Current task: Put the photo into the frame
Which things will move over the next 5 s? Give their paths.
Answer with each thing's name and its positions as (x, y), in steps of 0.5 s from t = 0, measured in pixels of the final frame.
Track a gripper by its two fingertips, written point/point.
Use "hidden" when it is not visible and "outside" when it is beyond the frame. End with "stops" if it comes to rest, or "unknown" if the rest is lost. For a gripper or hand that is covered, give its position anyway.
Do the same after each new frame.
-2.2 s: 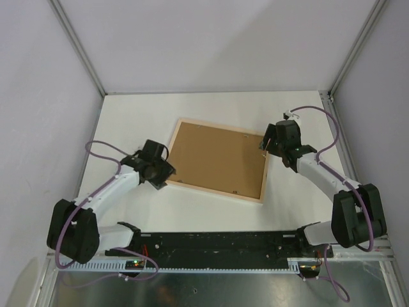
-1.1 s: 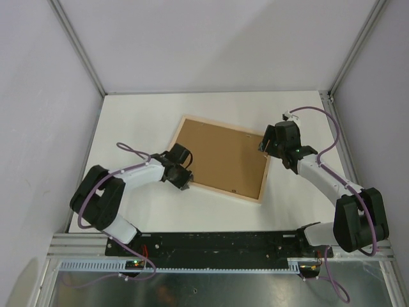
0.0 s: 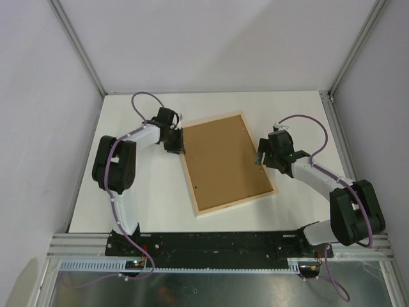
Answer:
robot's left gripper: (181, 153)/(184, 153) (179, 152)/(182, 152) (179, 152)/(182, 152) (177, 150)/(180, 150) (171, 152)/(184, 150) (176, 175)/(190, 174) (177, 178)/(190, 177) (178, 179)/(187, 179) (177, 178)/(186, 176) (178, 176)/(184, 175) (177, 175)/(182, 173)
robot's right gripper: (258, 160)/(275, 163) (254, 174)/(268, 175) (256, 175)/(265, 176) (261, 175)/(262, 175) (258, 174)/(260, 174) stops

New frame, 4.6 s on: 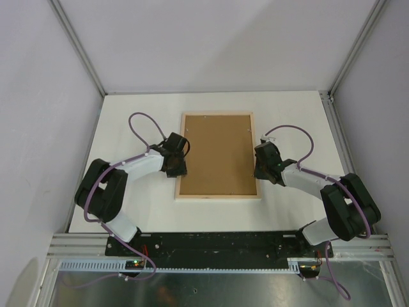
robot's left gripper: (177, 175)/(184, 174) (176, 175)/(181, 173) (177, 174)/(180, 173) (177, 174)/(180, 173) (176, 173)/(179, 173) (172, 170)/(181, 168) (181, 155)/(199, 157) (216, 180)/(230, 198) (230, 194)/(239, 214) (227, 186)/(234, 202) (223, 179)/(228, 189)
robot's right gripper: (257, 173)/(258, 174) (256, 174)/(258, 174) (256, 174)/(258, 174) (256, 174)/(258, 174) (254, 173)/(260, 174) (252, 165)/(260, 166) (253, 165)/(255, 165) (255, 166)/(256, 166) (257, 161)/(258, 161) stops

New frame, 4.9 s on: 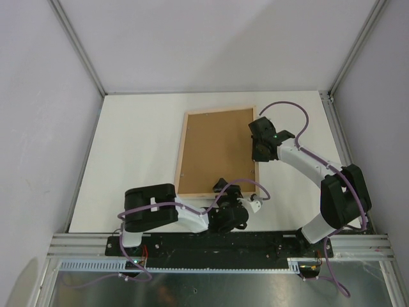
picture frame with cat photo: (219, 152) (220, 144) (221, 136) (221, 127) (216, 119) (205, 120) (198, 125) (197, 136) (200, 143) (202, 149) (204, 153)
robot's left gripper: (222, 178)/(229, 190) (225, 180)/(226, 183) (225, 166)/(227, 169) (227, 139)/(231, 142) (201, 119)/(207, 121) (181, 126)/(185, 126) (178, 150)/(181, 148) (178, 167)/(180, 164) (181, 177)/(183, 174) (181, 192)/(186, 182) (180, 194)/(189, 183)
robot's right gripper: (257, 160)/(257, 160) (255, 153)/(258, 153) (266, 132)/(283, 136) (275, 128)/(291, 135) (273, 133)/(289, 140) (270, 140)/(285, 146) (267, 143)/(281, 149) (263, 149)/(277, 154) (259, 153)/(273, 159) stops

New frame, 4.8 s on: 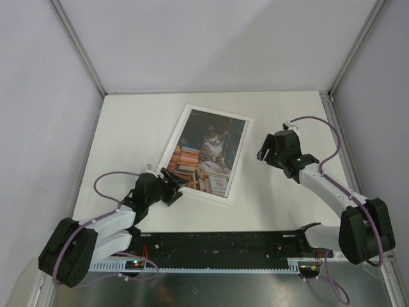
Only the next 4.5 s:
picture frame with cat photo: (204, 153) (204, 153) (204, 153) (204, 153) (204, 153) (204, 154) (208, 155) (214, 158) stops
robot's left gripper: (181, 192)/(189, 180) (177, 181)/(188, 172) (161, 147)/(162, 145) (161, 157)/(161, 157) (161, 156)/(161, 156) (153, 159)/(153, 159) (163, 166)/(163, 166) (173, 176)/(173, 176) (174, 177)/(174, 177) (173, 171)/(173, 171)
robot's right gripper: (259, 154)/(273, 160) (256, 157)/(270, 162) (257, 164)/(259, 165) (248, 171)/(248, 171) (244, 169)/(244, 169) (244, 169)/(244, 169) (247, 167)/(247, 167) (257, 169)/(257, 169) (258, 171)/(258, 171) (260, 172)/(260, 172)

